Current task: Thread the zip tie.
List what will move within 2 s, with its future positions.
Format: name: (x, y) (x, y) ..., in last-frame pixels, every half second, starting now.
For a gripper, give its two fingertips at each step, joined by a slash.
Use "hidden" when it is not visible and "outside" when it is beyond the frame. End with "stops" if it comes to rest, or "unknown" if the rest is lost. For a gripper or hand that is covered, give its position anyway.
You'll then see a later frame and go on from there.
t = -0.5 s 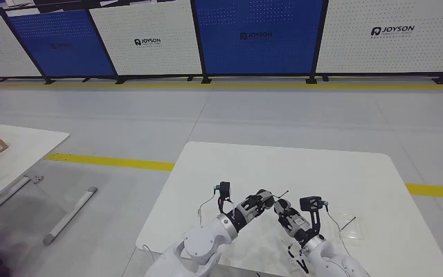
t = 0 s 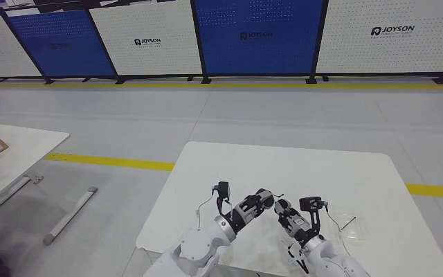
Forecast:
black zip tie: (278, 196) (277, 194) (271, 192) (251, 188) (246, 183)
robot's left gripper: (271, 190)/(271, 190) (272, 191)/(272, 191) (263, 186)/(263, 186) (244, 182)/(244, 182) (239, 178)/(239, 178)
robot's right gripper: (274, 203)/(274, 203) (273, 203)/(274, 203) (278, 200)/(288, 199) (327, 199)/(337, 202) (344, 195)/(348, 201)

